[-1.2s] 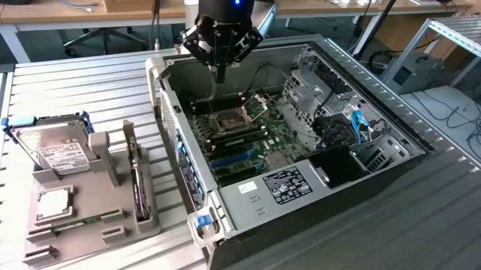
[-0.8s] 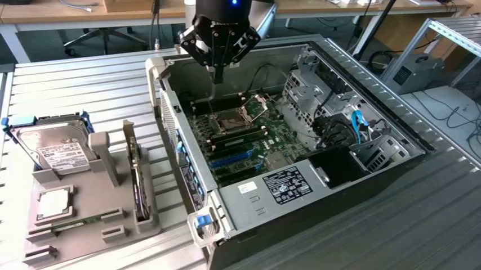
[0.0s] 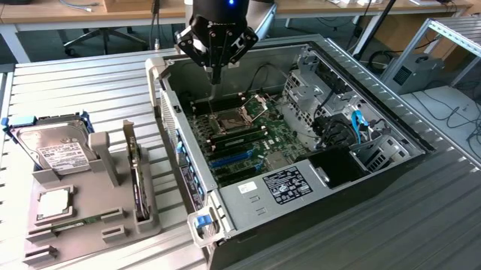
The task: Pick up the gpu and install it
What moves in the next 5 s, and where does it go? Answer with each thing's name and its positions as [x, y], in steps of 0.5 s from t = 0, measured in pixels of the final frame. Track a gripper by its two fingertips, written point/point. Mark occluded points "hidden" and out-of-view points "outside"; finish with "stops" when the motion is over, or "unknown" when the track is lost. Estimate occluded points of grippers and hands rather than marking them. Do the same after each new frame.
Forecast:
gripper: [215, 80]/[215, 80] [214, 80]/[214, 80] [214, 80]/[213, 80] [213, 80]/[213, 80] [212, 81]/[212, 81] [210, 81]/[210, 81] [209, 81]/[209, 81] [208, 81]/[207, 81] stops

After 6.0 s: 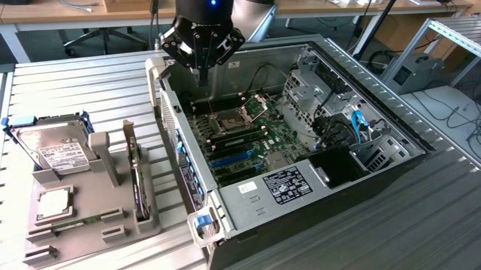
gripper: [202, 82]/[202, 82] [201, 82]/[201, 83] [200, 83]/[200, 83] [199, 83]/[199, 83] [198, 83]/[198, 83] [198, 83]/[197, 83] [197, 83]/[196, 83] stops

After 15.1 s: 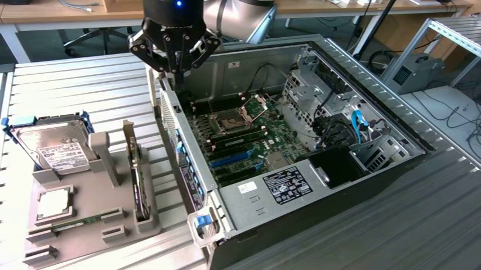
gripper: [179, 86]/[179, 86] [179, 86]/[178, 87] [178, 87]/[177, 87] [176, 87]/[176, 87] [174, 87]/[174, 87] [173, 87]/[173, 87] [172, 88]/[171, 88] [171, 88]/[171, 88] stops

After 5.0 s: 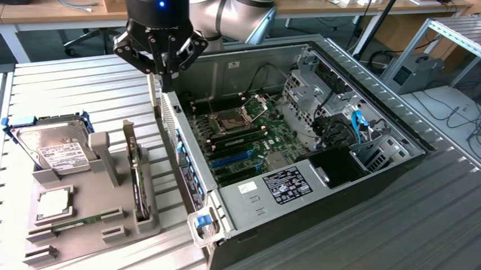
gripper: [168, 88]/[167, 88] [167, 89]/[167, 89] [166, 89]/[166, 89] [165, 89]/[165, 89] [164, 89]/[163, 89] [162, 89]/[162, 90] [161, 90]/[160, 90] [159, 90]/[159, 90] stops

